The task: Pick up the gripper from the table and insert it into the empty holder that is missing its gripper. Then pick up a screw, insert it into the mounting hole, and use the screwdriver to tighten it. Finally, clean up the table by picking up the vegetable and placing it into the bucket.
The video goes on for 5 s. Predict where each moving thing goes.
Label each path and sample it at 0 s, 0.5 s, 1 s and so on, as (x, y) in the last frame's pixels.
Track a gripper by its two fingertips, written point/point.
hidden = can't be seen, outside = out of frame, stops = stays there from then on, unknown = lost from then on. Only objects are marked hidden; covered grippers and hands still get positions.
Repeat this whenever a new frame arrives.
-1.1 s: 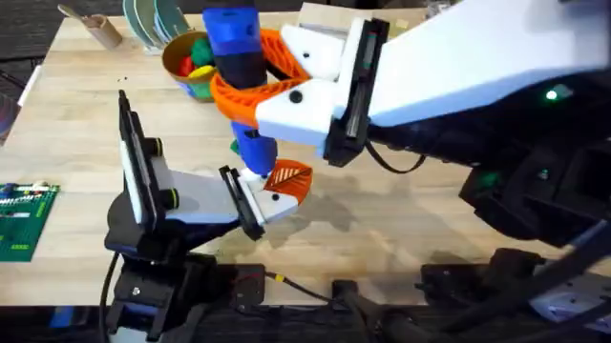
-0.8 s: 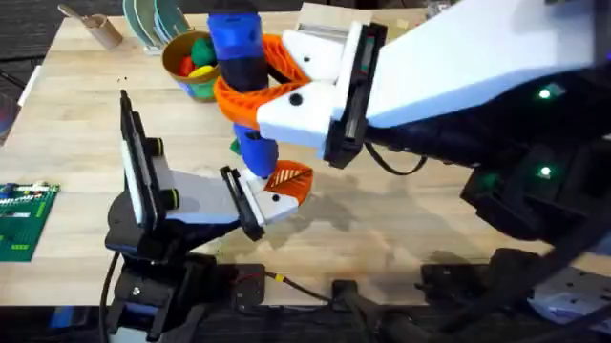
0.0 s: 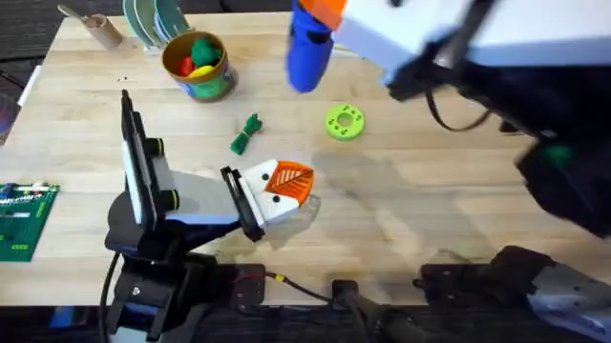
blue electric screwdriver: (311, 23) (393, 66) (404, 94) stops
left gripper: (312, 169)/(314, 172) (312, 169)/(314, 172) (312, 169)/(314, 172) (310, 165)/(316, 177) (302, 152)/(325, 194) (300, 151)/(322, 187) (264, 129)/(304, 162) (176, 99)/(235, 111) (198, 111)/(256, 117) (218, 123)/(257, 128) (238, 136)/(258, 140)
right gripper: (298, 0)/(307, 0) (370, 66)/(377, 47) (377, 100)/(386, 71) (372, 102)/(385, 48) (362, 69)/(378, 21) (369, 22)/(384, 0) (370, 32)/(384, 0) (370, 34)/(384, 0) (371, 44)/(385, 2) stops

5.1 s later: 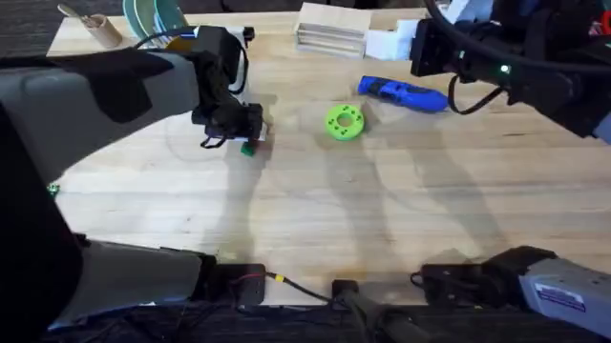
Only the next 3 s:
green toy vegetable bundle: (252, 136) (251, 144) hidden (178, 40) (184, 52) (181, 59) (181, 59)
left gripper: (243, 138)/(259, 142) (234, 127)/(250, 131) (191, 59)/(207, 63) (168, 38)/(185, 40) (170, 44)/(199, 46) (155, 32)/(206, 35) (145, 15)/(200, 18)
right gripper: (371, 44)/(385, 2) (371, 44)/(385, 2) (371, 44)/(385, 2) (371, 44)/(385, 2) (371, 44)/(385, 2) (369, 49)/(383, 7) (366, 57)/(380, 15)

